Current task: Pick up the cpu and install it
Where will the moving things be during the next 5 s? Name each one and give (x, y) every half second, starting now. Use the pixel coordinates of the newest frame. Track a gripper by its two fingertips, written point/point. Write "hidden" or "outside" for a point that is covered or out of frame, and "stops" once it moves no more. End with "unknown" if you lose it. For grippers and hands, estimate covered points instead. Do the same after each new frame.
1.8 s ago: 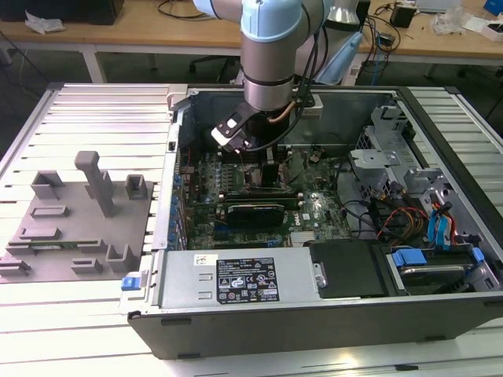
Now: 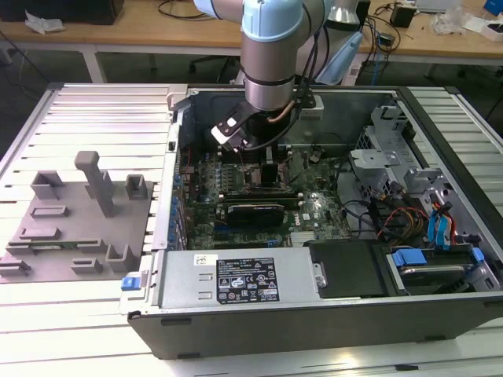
gripper: (266, 188)/(265, 170) (266, 188)/(265, 170) (266, 188)/(265, 170) (266, 187)/(265, 168) (267, 184)/(266, 166) (267, 184)/(266, 166) (267, 179)/(266, 171) stops

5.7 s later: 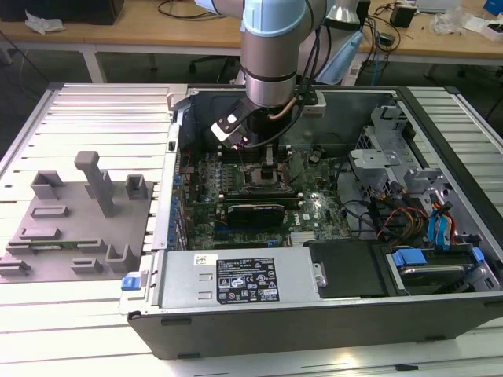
gripper: (266, 178)/(266, 178) (266, 178)/(266, 178) (266, 178)/(266, 177) (266, 176)/(266, 176) (267, 175)/(267, 174) (267, 170)/(267, 170) (268, 164)/(268, 164) (269, 159)/(269, 158) stops

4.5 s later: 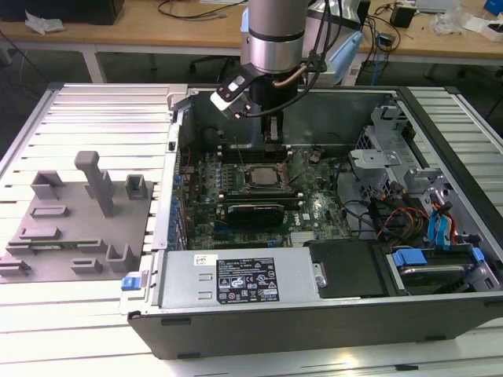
gripper: (269, 159)/(269, 159) (269, 159)/(269, 159) (269, 159)/(269, 159) (269, 159)/(269, 159) (269, 157)/(269, 157) (270, 154)/(270, 153) (270, 150)/(270, 149) (271, 149)/(271, 149) (279, 149)/(279, 149) (285, 149)/(285, 149) (291, 149)/(291, 149)

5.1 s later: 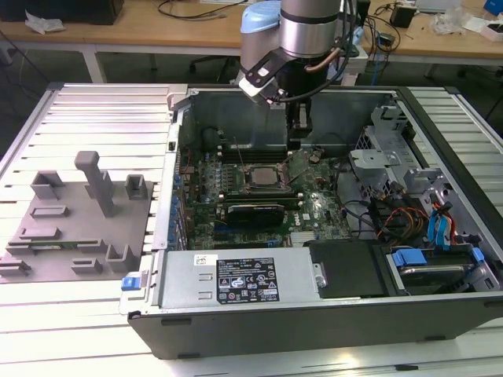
gripper: (292, 149)/(292, 149) (296, 149)/(296, 149) (301, 149)/(301, 149) (306, 149)/(306, 149) (314, 149)/(314, 149) (316, 149)/(316, 149) (316, 151)/(316, 150) (315, 154)/(315, 154) (316, 156)/(316, 156) stops

